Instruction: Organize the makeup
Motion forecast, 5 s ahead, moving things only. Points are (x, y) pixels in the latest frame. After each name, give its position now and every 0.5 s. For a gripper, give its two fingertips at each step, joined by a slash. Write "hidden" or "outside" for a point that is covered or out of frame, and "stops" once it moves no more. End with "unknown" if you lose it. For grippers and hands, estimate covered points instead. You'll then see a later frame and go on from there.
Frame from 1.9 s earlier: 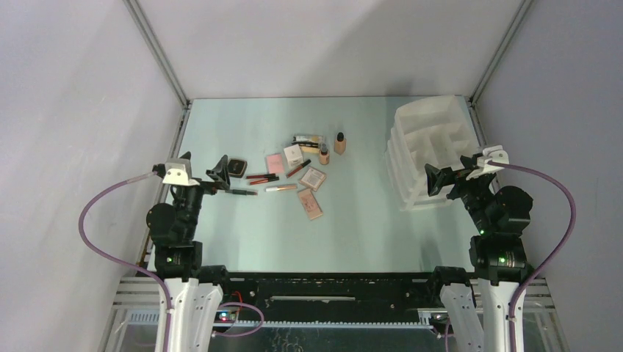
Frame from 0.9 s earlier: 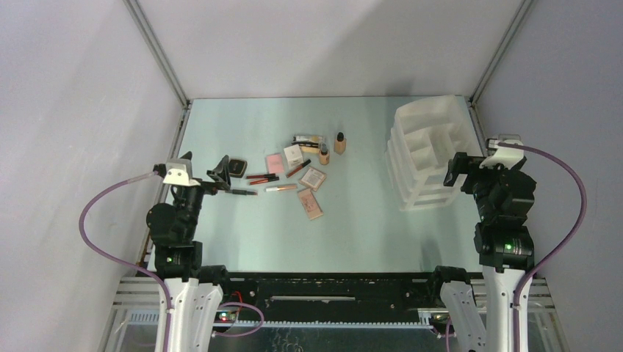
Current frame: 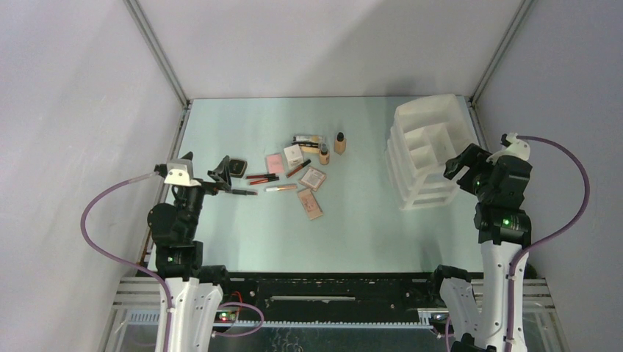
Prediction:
white plastic drawer organizer: (431, 151) (427, 148) (423, 146) (418, 144) (410, 143) (403, 142) (403, 142) (405, 142) (407, 145) (406, 149) (404, 151)
clear plastic drawer: (429, 152) (426, 149) (421, 147) (417, 145) (409, 144) (402, 143) (402, 143) (404, 143) (406, 146) (404, 150) (402, 151)
robot's left gripper: (193, 152)/(226, 155) (193, 152)/(226, 155) (195, 151)/(227, 155) (196, 151)/(229, 155) (200, 151)/(232, 156) (213, 156)/(243, 163) (216, 158)/(245, 166) (216, 158)/(245, 166) (223, 160)/(250, 169) (261, 164)/(282, 181) (322, 164)/(338, 182)
robot's right gripper: (449, 162)/(473, 173) (446, 154)/(467, 165) (452, 151)/(468, 159) (449, 145)/(463, 150) (438, 141)/(452, 144) (427, 142)/(445, 144) (430, 142)/(448, 146) (435, 142)/(447, 146) (447, 144)/(456, 147) (431, 152)/(441, 155) (428, 153)/(450, 158)

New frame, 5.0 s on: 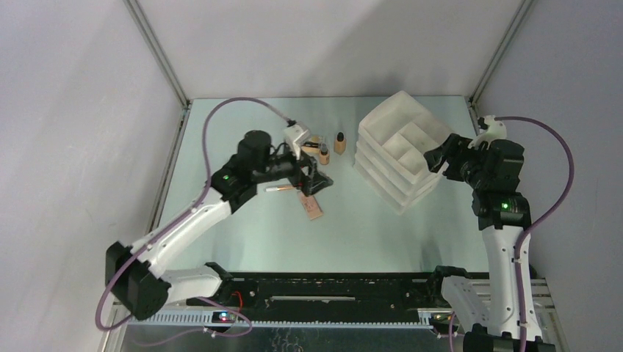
robot's left gripper: (316, 163)/(332, 181) (365, 177)/(378, 182) (380, 179)/(389, 176) (381, 173)/(390, 168) (383, 169)/(391, 164) (385, 167)/(393, 161) (385, 167)/(393, 160) (384, 170)/(392, 161) (385, 171)/(392, 163) (383, 174)/(390, 165) (386, 168)/(394, 159)
robot's right gripper: (427, 153)/(448, 158) (434, 148)/(461, 147) (432, 143)/(459, 140) (437, 137)/(463, 134) (438, 134)/(459, 132) (444, 135)/(456, 134) (448, 141)/(458, 141) stops

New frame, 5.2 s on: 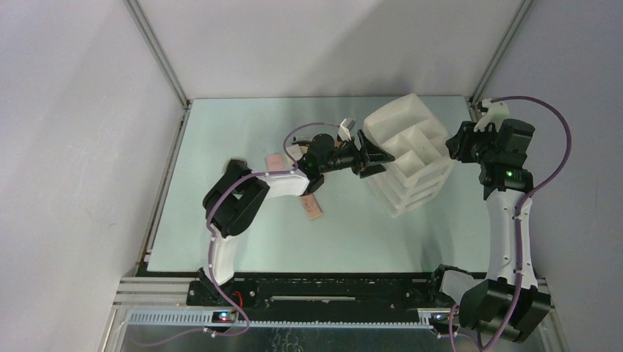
clear plastic drawer: (406, 154) (406, 154) (402, 156) (394, 159) (389, 160) (384, 160) (383, 156) stops
robot's left gripper: (386, 167)/(394, 157) (386, 164)/(391, 153) (384, 167)/(386, 158) (377, 173)/(378, 164) (372, 177)/(373, 169) (362, 182)/(363, 175) (355, 189)/(359, 185) (342, 160)/(353, 174) (361, 142)/(359, 169) (369, 162)/(359, 181) (361, 167)/(356, 174)

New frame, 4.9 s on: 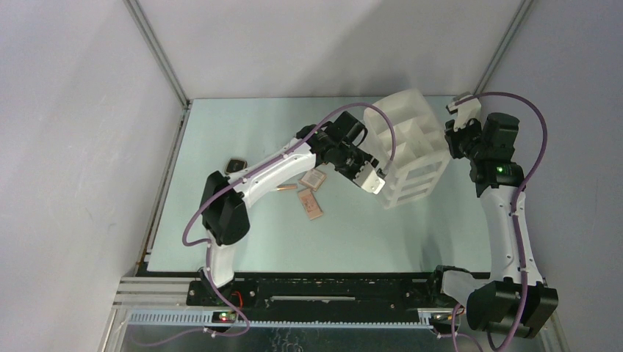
clear plastic drawer: (383, 154) (376, 156) (371, 158) stops
robot's left gripper: (366, 165)/(360, 174) (356, 168)/(347, 180) (355, 148)/(344, 178) (278, 153)/(290, 181) (243, 171)/(255, 194) (235, 184)/(241, 204) (236, 186)/(239, 204) (237, 191)/(238, 198) (240, 196)/(240, 199) (284, 177)/(284, 181) (335, 141)/(333, 145)
robot's right gripper: (447, 135)/(450, 134) (447, 134)/(451, 133) (443, 135)/(456, 130) (433, 129)/(461, 117) (424, 148)/(450, 133) (420, 157)/(445, 143) stops

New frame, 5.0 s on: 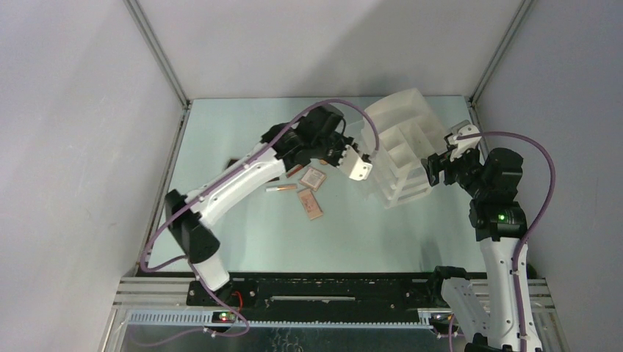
robot's left gripper: (340, 140)/(338, 144) (360, 146)/(357, 149) (362, 146)/(358, 152) (360, 133)/(353, 147) (301, 134)/(302, 160) (280, 167)/(282, 187) (283, 172)/(284, 188) (284, 180)/(284, 194) (284, 186)/(284, 190) (282, 189)/(282, 191) (309, 165)/(308, 168)

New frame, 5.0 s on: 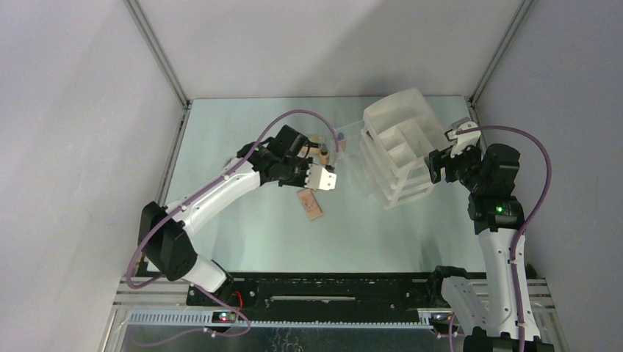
robot's left gripper: (299, 175)/(298, 178) (338, 138)/(337, 140) (365, 146)/(364, 148) (367, 149)/(365, 152) (367, 141)/(358, 153) (314, 131)/(311, 153) (285, 159)/(291, 178) (287, 163)/(295, 178) (288, 167)/(294, 178) (288, 171)/(293, 180) (290, 174)/(292, 177)

